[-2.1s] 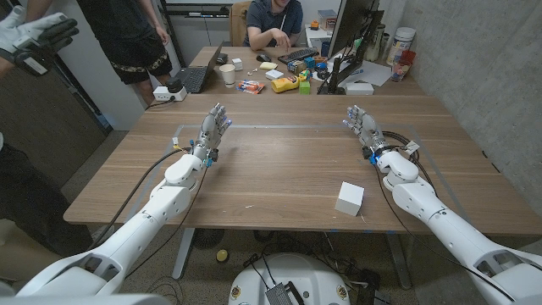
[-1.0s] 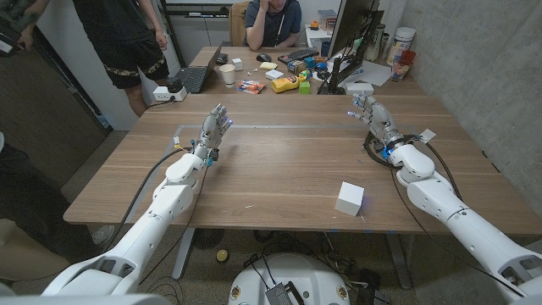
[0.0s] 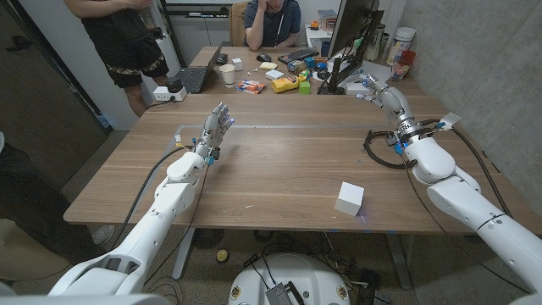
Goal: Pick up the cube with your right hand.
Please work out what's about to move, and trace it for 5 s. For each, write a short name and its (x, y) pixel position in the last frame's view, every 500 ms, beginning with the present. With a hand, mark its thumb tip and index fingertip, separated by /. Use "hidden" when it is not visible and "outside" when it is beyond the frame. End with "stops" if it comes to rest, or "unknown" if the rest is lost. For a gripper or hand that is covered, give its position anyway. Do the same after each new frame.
right robot hand: (357, 96)/(360, 74) (362, 91)/(361, 70) (371, 75)/(366, 70) (374, 77)/(371, 69) (374, 85)/(375, 72) (367, 96)/(372, 81) (361, 105)/(370, 87) (356, 115)/(368, 92) (351, 124)/(364, 100) (347, 132)/(358, 109) (342, 145)/(352, 122)

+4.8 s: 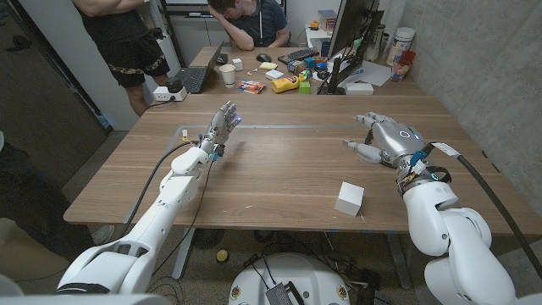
right robot hand: (343, 141)/(354, 118) (341, 152)/(349, 129) (338, 163)/(346, 139) (336, 172)/(341, 148) (335, 181)/(337, 156) (335, 190)/(335, 162) (337, 198)/(334, 169) (341, 203)/(335, 176) (341, 206)/(335, 181) (342, 209)/(335, 186) (343, 210)/(337, 189)

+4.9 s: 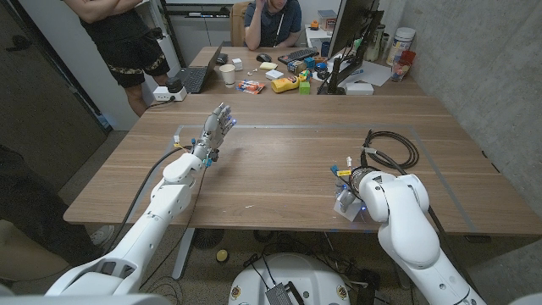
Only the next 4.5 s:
white cube: (349, 204) (348, 204) (352, 191) (356, 178) (357, 167) (361, 150) (364, 138) (367, 132) (368, 128) (369, 125)
right robot hand: (343, 210)/(336, 189) (342, 209)/(338, 188) (346, 196)/(342, 176) (350, 182)/(346, 164) (351, 172)/(348, 152) (353, 155)/(352, 135) (356, 144)/(356, 124) (357, 137)/(358, 117) (359, 133)/(360, 113) (360, 130)/(361, 110)

